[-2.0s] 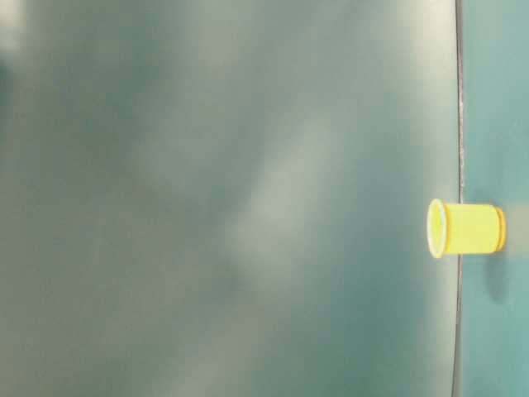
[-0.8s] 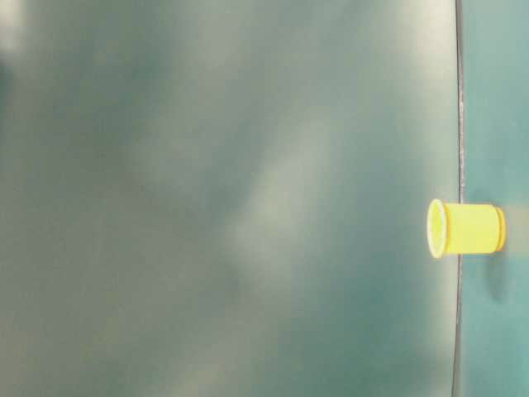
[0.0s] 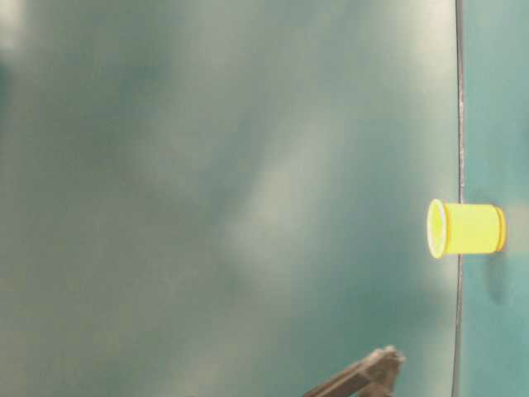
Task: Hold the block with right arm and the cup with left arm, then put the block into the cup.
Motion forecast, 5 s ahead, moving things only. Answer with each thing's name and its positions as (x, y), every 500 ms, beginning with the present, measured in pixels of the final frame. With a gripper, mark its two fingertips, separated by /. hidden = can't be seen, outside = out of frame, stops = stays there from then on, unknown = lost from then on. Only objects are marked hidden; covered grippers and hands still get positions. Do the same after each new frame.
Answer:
yellow-orange plastic cup: (466, 228) (466, 228) (466, 218) (465, 210) (467, 209) (470, 229) (464, 292) (482, 328) (504, 352) stops
right gripper: (390, 349)/(401, 357) (417, 299)/(425, 306) (454, 249)/(455, 259) (483, 203)/(478, 216) (480, 181)/(474, 198) (491, 207)/(477, 220) (494, 276)/(463, 288) (511, 327)/(467, 325) (527, 364)/(475, 348) stops

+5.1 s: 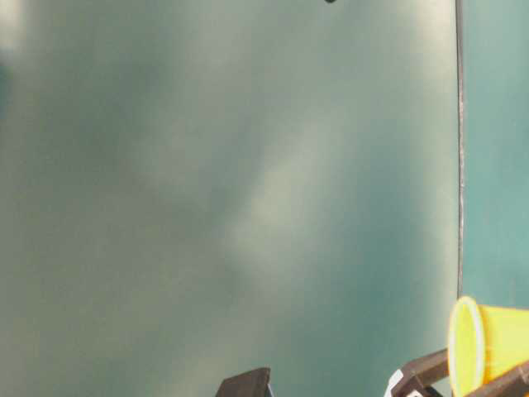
yellow-orange plastic cup: (504, 352) (504, 352) (504, 352) (487, 305) (463, 238) (463, 218) (467, 220) stops
orange block: hidden hidden (441, 149) (398, 179) (356, 209) (355, 211) hidden hidden hidden hidden hidden
left gripper: outside outside (433, 160)/(432, 131) (391, 191)/(393, 159) (349, 223)/(353, 188) (348, 225)/(353, 189) (348, 228)/(355, 193) (348, 232)/(357, 197) stops
right gripper: (527, 364)/(475, 348) (527, 364)/(475, 348) (527, 364)/(475, 348) (519, 305)/(471, 302) (503, 220)/(461, 234) (504, 197)/(460, 214) (510, 199)/(463, 217) stops

